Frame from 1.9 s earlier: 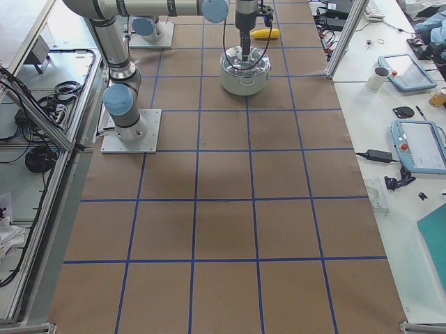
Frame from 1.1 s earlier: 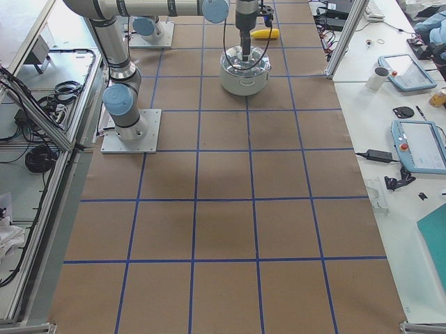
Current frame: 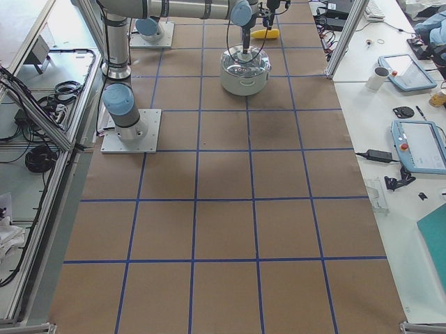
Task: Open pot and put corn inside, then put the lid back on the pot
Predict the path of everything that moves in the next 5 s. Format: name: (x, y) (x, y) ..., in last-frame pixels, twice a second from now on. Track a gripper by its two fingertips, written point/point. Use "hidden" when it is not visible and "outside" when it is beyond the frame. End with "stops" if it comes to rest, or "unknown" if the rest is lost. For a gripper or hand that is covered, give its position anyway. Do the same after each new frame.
glass pot lid: (245, 61) (245, 60) (245, 60) (246, 59) (247, 54) (251, 60) (255, 73) (254, 75) (253, 76) (253, 76) (252, 72)
yellow corn cob: (265, 33) (266, 32) (266, 30) (267, 25) (268, 14) (262, 17) (251, 30) (244, 43) (238, 54) (239, 59) (244, 68)
left gripper: (245, 56)/(245, 50) (246, 56)/(246, 51) (246, 56)/(246, 52) (247, 55)/(247, 52) (249, 51)/(249, 47) (252, 57)/(252, 53) (255, 69)/(255, 64) (255, 71)/(255, 67) (254, 72)/(254, 68) (254, 72)/(254, 67) (253, 68)/(254, 64)
right gripper: (269, 29)/(269, 23) (269, 31)/(269, 25) (270, 32)/(270, 27) (270, 29)/(270, 25) (270, 17)/(270, 13) (264, 20)/(264, 16) (254, 33)/(253, 29) (248, 46)/(247, 41) (244, 56)/(242, 51) (247, 54)/(245, 46) (251, 46)/(250, 39)

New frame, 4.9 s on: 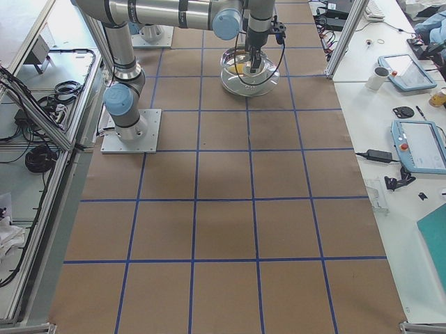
glass pot lid: (253, 75) (251, 62) (249, 53) (247, 56) (245, 58) stops
left gripper: (254, 71)/(254, 67) (252, 58)/(253, 55) (251, 50)/(251, 46) (249, 52)/(250, 49) (247, 55)/(248, 52) stops

